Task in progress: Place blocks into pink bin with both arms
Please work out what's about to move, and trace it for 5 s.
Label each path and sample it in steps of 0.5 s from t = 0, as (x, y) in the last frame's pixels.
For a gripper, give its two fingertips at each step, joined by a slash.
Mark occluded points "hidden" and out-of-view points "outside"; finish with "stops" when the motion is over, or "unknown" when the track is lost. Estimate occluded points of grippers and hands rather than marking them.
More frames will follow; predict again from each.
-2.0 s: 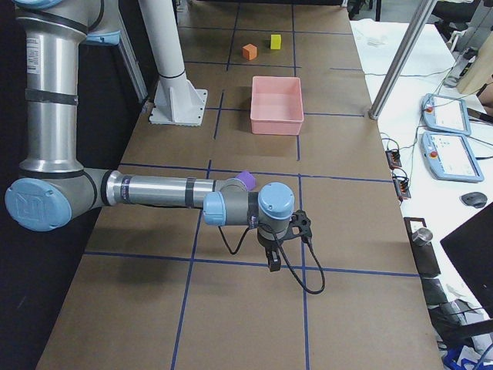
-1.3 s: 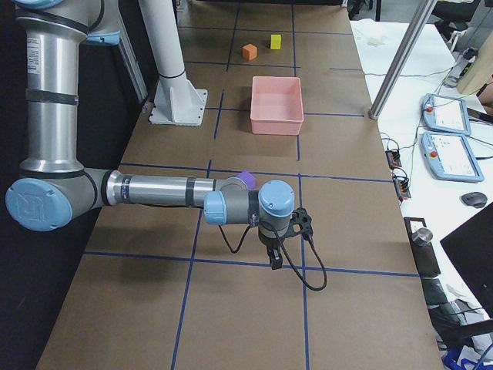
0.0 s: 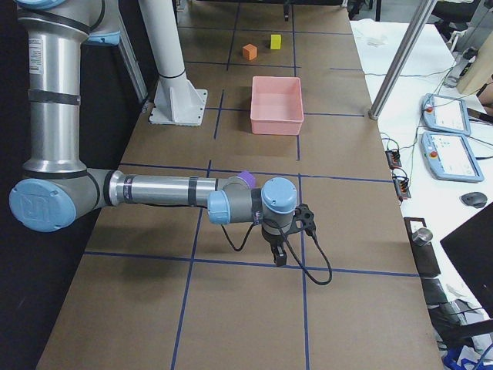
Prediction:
yellow block: (276, 42) (276, 42) (276, 42) (276, 42) (279, 46) (284, 51) (283, 62) (272, 85) (263, 107) stops
robot's left gripper: (285, 15)/(285, 22) (280, 30)/(280, 37) (275, 36)/(275, 44) (272, 44)/(271, 50) (278, 44)/(277, 48) (287, 43)/(287, 48) (278, 64)/(279, 69) (265, 80)/(266, 86) (266, 77)/(266, 87) (268, 75)/(268, 85) (269, 75)/(270, 85)
robot's right gripper: (270, 234)/(277, 260) (270, 234)/(278, 260) (270, 235)/(278, 261) (270, 236)/(277, 262) (270, 236)/(278, 262) (271, 235)/(278, 261) (276, 228)/(285, 253) (281, 220)/(291, 245) (283, 191)/(296, 212) (278, 195)/(292, 214) (274, 203)/(286, 221)

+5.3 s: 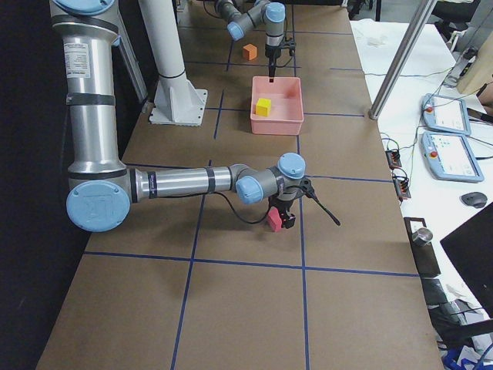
red block: (278, 219) (278, 219) (278, 219) (278, 218) (277, 176) (276, 135) (273, 110) (268, 114) (263, 118) stops
robot's left gripper: (272, 72)/(271, 82) (286, 48)/(282, 57) (292, 24)/(286, 31) (290, 15)/(284, 22) (284, 9)/(278, 17) (278, 15)/(274, 22) (268, 30)/(265, 36) (258, 40)/(252, 47) (255, 40)/(247, 47) stops
robot's right gripper: (272, 207)/(283, 225) (272, 209)/(283, 227) (274, 210)/(285, 225) (275, 211)/(283, 223) (286, 176)/(290, 188) (281, 126)/(281, 137) (275, 97)/(273, 107) (276, 89)/(274, 103) (278, 90)/(277, 104) stops

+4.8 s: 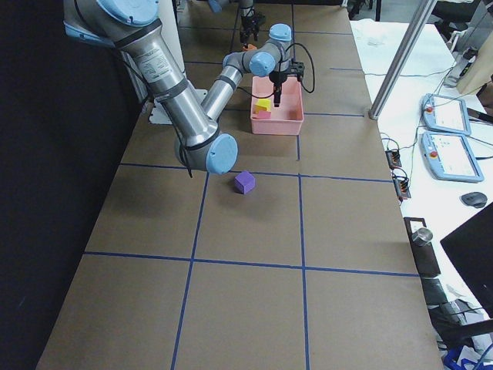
orange block: (250, 52) (250, 52) (250, 52) (248, 52) (249, 51) (258, 49) (264, 61) (268, 80) (273, 97) stops
robot's left gripper: (254, 42)/(245, 49) (254, 44)/(245, 51) (254, 48)/(245, 55) (250, 52)/(244, 57) (250, 50)/(244, 54) (259, 46)/(255, 51) (269, 60)/(268, 66) (276, 65)/(276, 75) stops
robot's right gripper: (277, 92)/(277, 106) (277, 94)/(276, 108) (276, 96)/(276, 110) (276, 97)/(275, 111) (284, 103)/(286, 118) (286, 129)/(293, 145) (278, 150)/(288, 167) (269, 156)/(279, 172) (253, 161)/(265, 176) (240, 169)/(252, 183) (237, 177)/(246, 187)

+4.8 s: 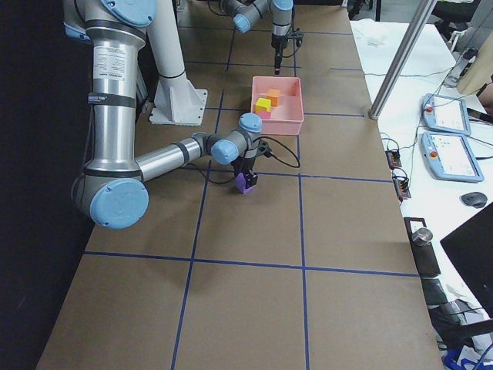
purple block: (245, 182) (247, 176) (256, 151) (270, 116) (278, 106) (283, 104) (280, 114) hidden hidden (280, 116) (280, 116)
robot's left gripper: (277, 65)/(276, 75) (280, 61)/(278, 71) (293, 40)/(287, 49) (297, 10)/(291, 17) outside/(285, 4) outside/(276, 4) outside/(272, 4) outside stops
robot's right gripper: (237, 174)/(248, 187) (239, 174)/(247, 184) (250, 151)/(256, 161) (266, 111)/(268, 121) (279, 85)/(279, 94) (285, 75)/(283, 88) (291, 82)/(290, 96) (307, 114)/(311, 131) (308, 173)/(319, 193) (272, 226)/(280, 252) (260, 236)/(264, 264)

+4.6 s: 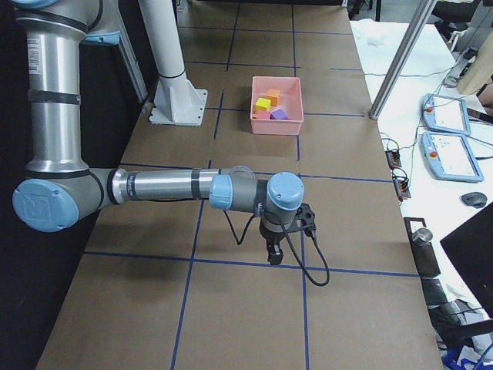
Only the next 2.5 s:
robot's right gripper: (265, 232)/(271, 259) (259, 237)/(263, 264) stops

